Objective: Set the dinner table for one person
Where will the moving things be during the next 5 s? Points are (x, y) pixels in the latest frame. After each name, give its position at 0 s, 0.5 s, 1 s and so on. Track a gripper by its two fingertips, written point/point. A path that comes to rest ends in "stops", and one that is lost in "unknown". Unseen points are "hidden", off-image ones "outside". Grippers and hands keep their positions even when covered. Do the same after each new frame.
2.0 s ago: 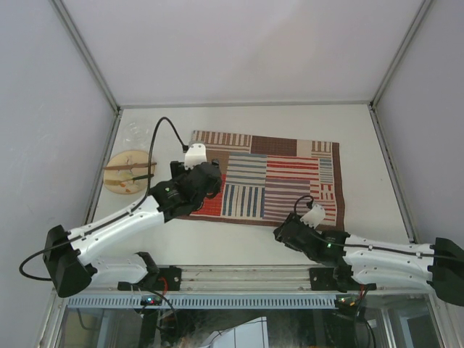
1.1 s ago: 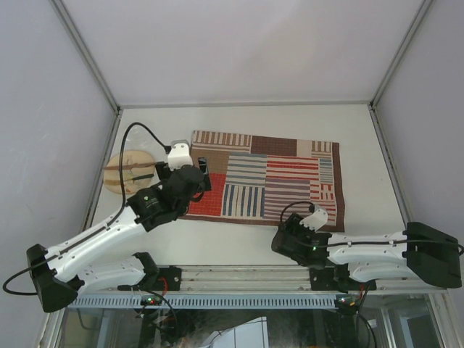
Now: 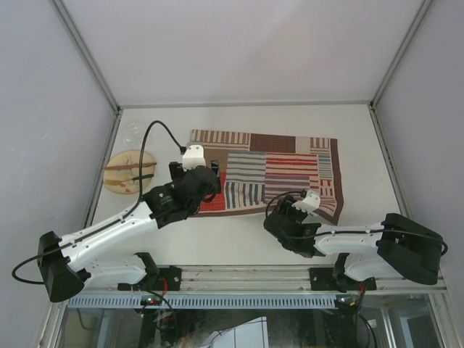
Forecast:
robot's left gripper: (189, 176)/(214, 176) (190, 178)/(216, 177) (190, 180)/(216, 180) (191, 180)/(217, 180) (190, 189)/(215, 190) (189, 192)/(214, 192) (191, 196)/(215, 197) (192, 202)/(216, 203) (192, 202)/(216, 204) (192, 202)/(216, 204) (188, 206)/(212, 207)
robot's right gripper: (282, 200)/(291, 204) (276, 190)/(285, 194) (273, 201)/(283, 204) (275, 217)/(285, 219) (279, 218)/(288, 221) (279, 211)/(289, 215) (282, 200)/(283, 200) (279, 197)/(279, 197) (276, 215)/(285, 218) (279, 205)/(288, 209) (267, 213)/(276, 216)

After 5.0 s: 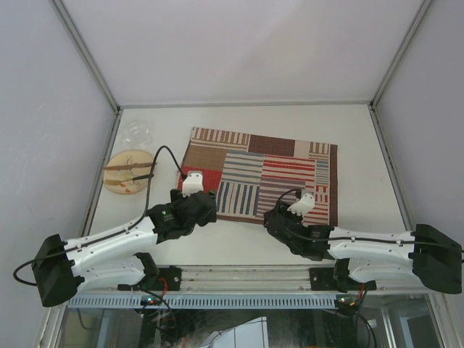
striped patchwork placemat: (257, 180) (257, 180) (257, 180) (257, 176) (257, 170) (256, 160) stops
robot's left gripper: (188, 207)/(212, 207) (180, 201)/(205, 200) (178, 199)/(203, 198) (182, 202)/(206, 202) (186, 206)/(211, 207) (194, 207)/(218, 208) (202, 204)/(224, 208) (215, 197)/(235, 202) (213, 197)/(232, 201) (220, 198)/(241, 209) (227, 192)/(244, 208)
robot's right gripper: (266, 214)/(275, 217) (260, 229)/(269, 232) (264, 224)/(272, 229) (271, 212)/(277, 218) (273, 204)/(273, 204) (277, 175)/(277, 175) (277, 172)/(277, 172) (278, 171)/(278, 171) (279, 172)/(279, 172) (280, 172)/(280, 172) (282, 174)/(282, 174)

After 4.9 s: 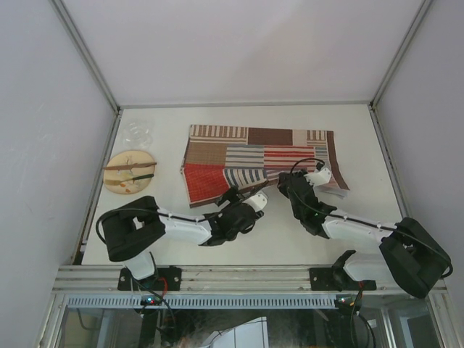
robot's left gripper: (228, 194)/(245, 209) (234, 184)/(250, 200) (229, 179)/(246, 192) (207, 167)/(226, 174) (206, 168)/(225, 174) (222, 183)/(243, 189) (232, 183)/(252, 191) (230, 179)/(251, 187) (231, 178)/(252, 184) (227, 175)/(244, 179) (220, 165)/(238, 169)

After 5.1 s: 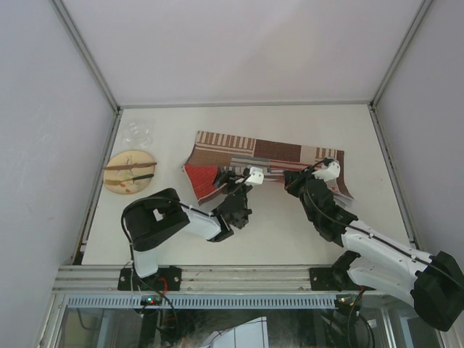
striped patchwork placemat: (265, 164) (259, 167) (257, 170) (258, 175) (260, 179) (261, 183) (261, 188) (260, 192) stops
robot's left gripper: (220, 165)/(238, 168) (216, 159)/(234, 164) (213, 163)/(231, 169) (221, 188)/(238, 195) (218, 192)/(236, 200) (209, 191)/(229, 199) (202, 189)/(223, 198) (198, 180)/(220, 187) (200, 181)/(222, 188) (200, 175)/(223, 183) (196, 172)/(219, 180)
robot's right gripper: (286, 172)/(286, 172) (287, 173)/(287, 173) (287, 175)/(287, 175) (289, 179)/(289, 179) (282, 184)/(288, 187) (277, 193)/(287, 196) (259, 207)/(271, 208) (265, 214)/(266, 214) (270, 209)/(270, 209) (259, 209)/(259, 209) (256, 200)/(256, 200)

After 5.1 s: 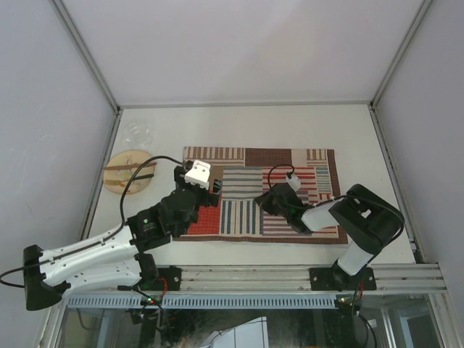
robot's left gripper: (196, 172)/(219, 179) (196, 172)/(218, 179) (204, 184)/(224, 188) (197, 180)/(215, 178) (201, 165)/(216, 159) (192, 169)/(206, 162) (174, 181)/(189, 172) (175, 196)/(191, 189) (172, 196)/(188, 190) (175, 197)/(191, 191) (176, 194)/(192, 188)
robot's right gripper: (256, 199)/(256, 199) (263, 193)/(263, 193) (280, 184)/(280, 184) (306, 165)/(311, 172) (321, 164)/(325, 172) (303, 161)/(307, 168) (284, 161)/(289, 166) (255, 175)/(260, 176) (264, 169)/(268, 167) (272, 174)/(275, 171) (270, 175)/(273, 173)

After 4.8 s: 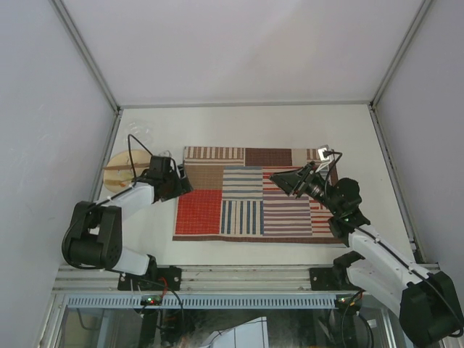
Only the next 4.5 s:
robot's left gripper: (176, 195)/(191, 189) (178, 194)/(193, 188) (188, 188)/(189, 188) (194, 176)/(194, 176) (202, 163)/(202, 163) stops
robot's right gripper: (270, 175)/(274, 173) (270, 173)/(273, 172) (271, 172)/(275, 172) (271, 176)/(275, 175) (251, 207)/(256, 205) (242, 237)/(249, 231) (243, 240)/(248, 233) (224, 249)/(229, 242) (215, 255)/(220, 247) (212, 245)/(218, 239)

